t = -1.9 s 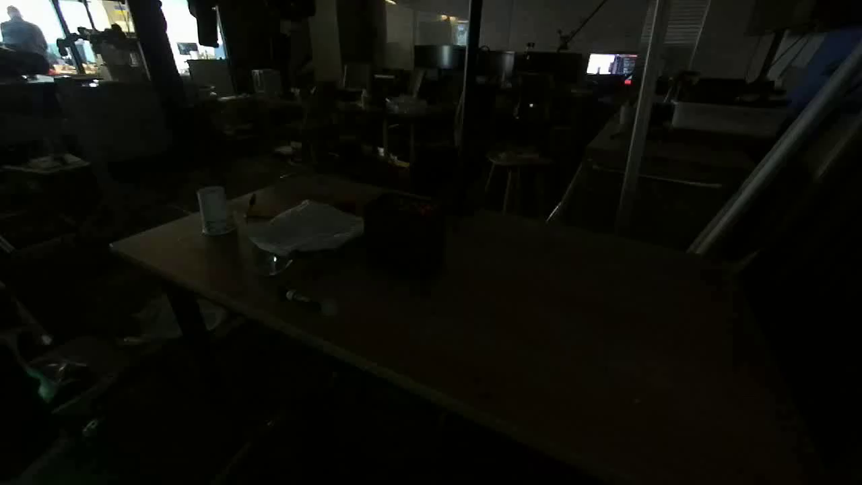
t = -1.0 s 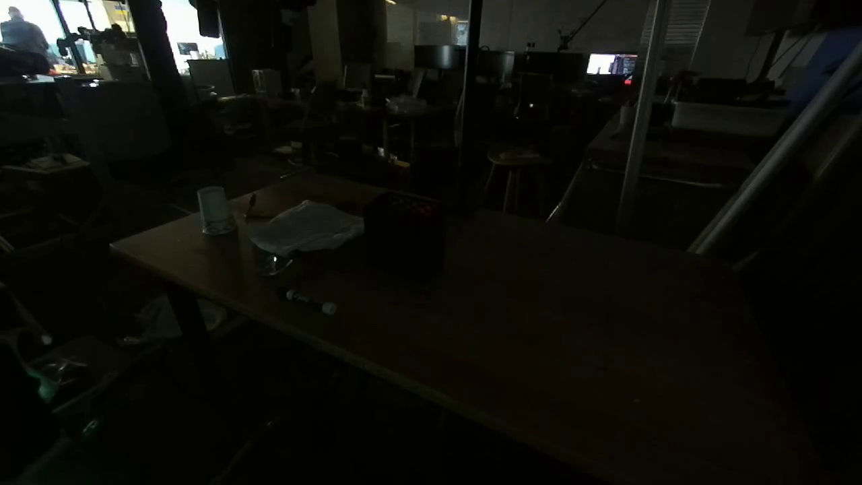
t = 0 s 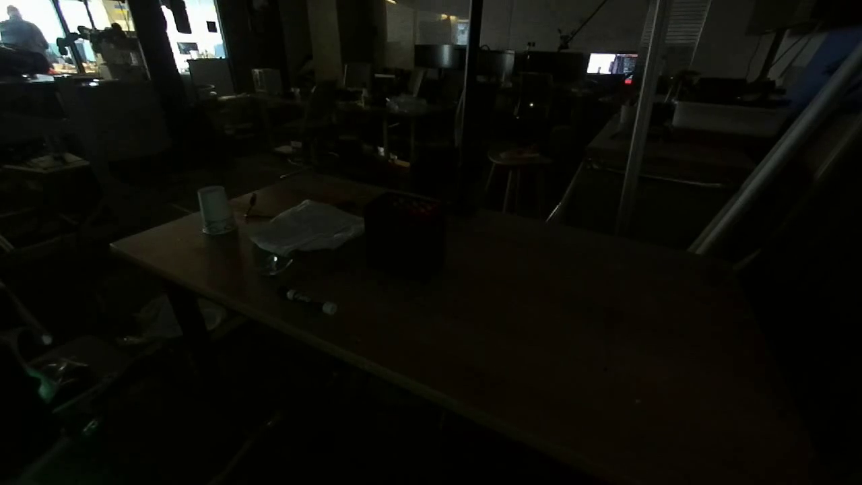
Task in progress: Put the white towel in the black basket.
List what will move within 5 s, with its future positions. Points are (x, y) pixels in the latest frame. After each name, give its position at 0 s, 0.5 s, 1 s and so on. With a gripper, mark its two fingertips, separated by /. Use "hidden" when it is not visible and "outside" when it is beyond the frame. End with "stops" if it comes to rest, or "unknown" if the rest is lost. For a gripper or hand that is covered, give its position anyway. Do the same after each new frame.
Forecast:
white towel: (306, 228) (306, 228) (306, 228) (306, 228) (305, 229) (305, 230) (304, 229) (303, 225) (302, 221) (341, 205) (379, 190)
gripper: (260, 31)/(193, 32) (323, 38)/(270, 50) (348, 97)/(305, 106) (352, 150)/(313, 157) (358, 189)/(321, 194) (337, 228)/(300, 232) (324, 237)/(297, 240) (312, 223)/(306, 223) (308, 198)/(302, 198) (338, 149)/(333, 149) (391, 141)/(385, 142)

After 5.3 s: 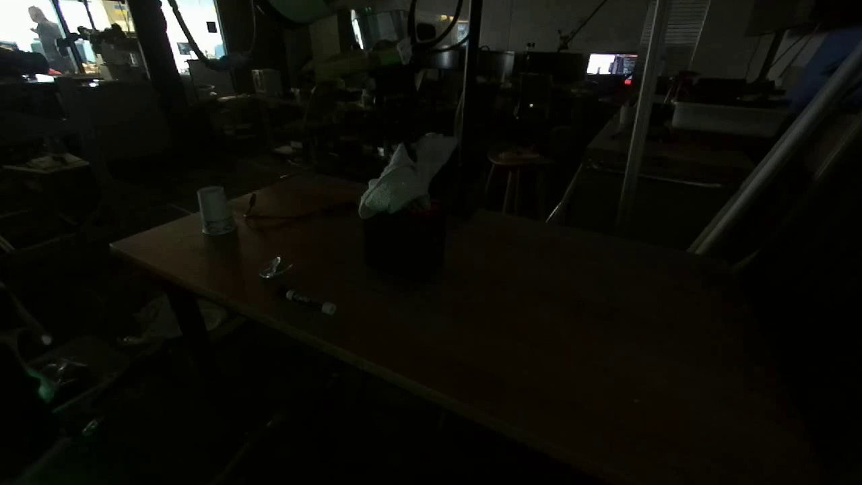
white towel: (405, 179) (400, 191) (394, 202) (388, 208) (376, 212) (362, 209) (358, 207) (358, 207) (358, 209) (356, 212) (352, 215)
black basket: (404, 234) (404, 234) (404, 234) (400, 234) (389, 236) (373, 240) (368, 241) (368, 241) (368, 241) (365, 243) (361, 246)
gripper: (415, 163)/(409, 163) (417, 198)/(412, 198) (399, 212)/(394, 211) (388, 221)/(384, 219) (388, 228)/(376, 222) (374, 196)/(336, 192) (361, 162)/(330, 164) (357, 169)/(351, 170) (364, 197)/(364, 197) (368, 248)/(368, 248) (365, 257)/(364, 257)

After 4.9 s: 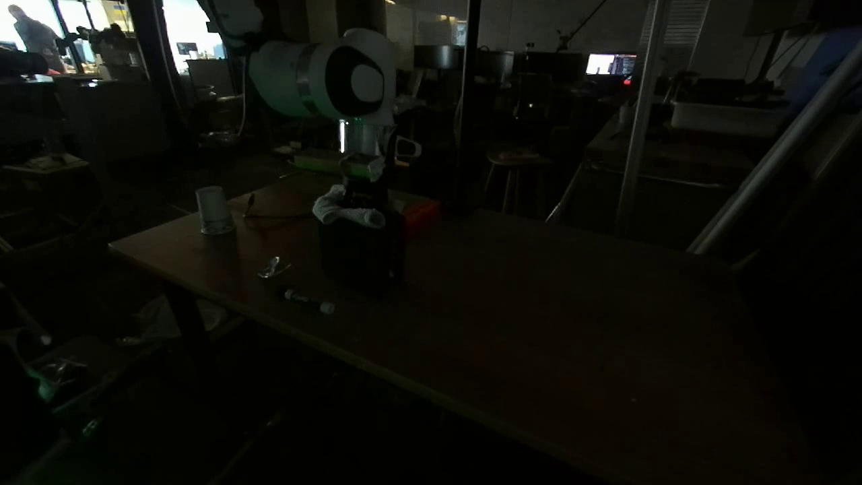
white towel: (354, 214) (342, 217) (346, 213) (346, 212) (346, 212) (346, 212) (344, 214) (338, 219) (328, 222) stops
black basket: (362, 245) (352, 248) (352, 248) (352, 248) (352, 248) (352, 248) (352, 249) (347, 251) (338, 254) (331, 255) (337, 251)
gripper: (366, 258)/(365, 258) (354, 249)/(354, 249) (358, 191)/(358, 191) (356, 171)/(355, 171) (365, 173)/(365, 173) (372, 184)/(371, 184) (368, 211)/(367, 211) (355, 225)/(354, 225) (342, 237)/(341, 237) (331, 257)/(330, 257) (335, 253)/(335, 253)

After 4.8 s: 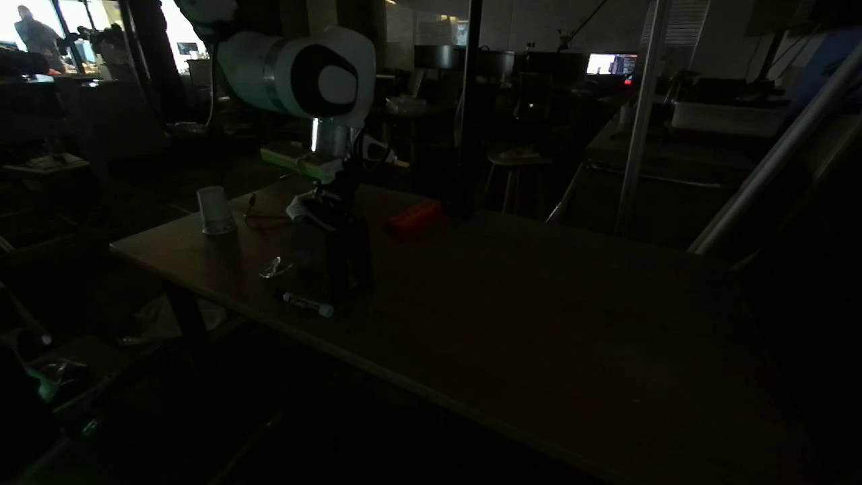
white towel: (321, 225) (336, 220) (341, 217) stops
black basket: (331, 255) (346, 245) (353, 240) stops
gripper: (330, 257)/(330, 257) (353, 240)/(353, 240) (370, 229)/(370, 229) (376, 216)/(375, 216) (363, 169)/(362, 170) (298, 157)/(298, 157) (274, 166)/(273, 167) (281, 187)/(281, 187) (296, 200)/(295, 200) (317, 204)/(316, 204) (322, 200)/(322, 200)

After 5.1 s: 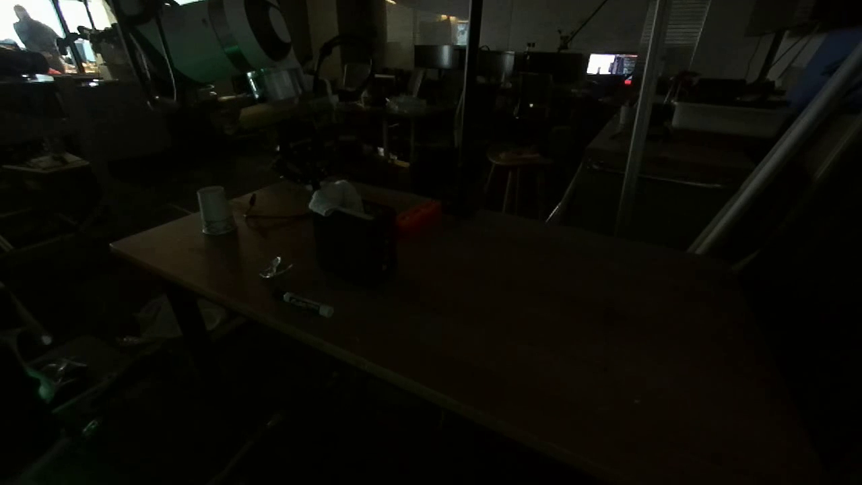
white towel: (342, 212) (349, 207) (354, 208) (356, 211) (354, 218) (352, 224) (352, 228) hidden hidden hidden hidden
gripper: (323, 199)/(323, 199) (342, 186)/(341, 187) (353, 192)/(353, 192) (361, 206)/(361, 206) (362, 220)/(362, 220) (352, 226)/(351, 226) (351, 227)/(350, 226) (349, 238)/(349, 238) (348, 250)/(347, 250) (349, 248)/(348, 248) (355, 219)/(354, 219)

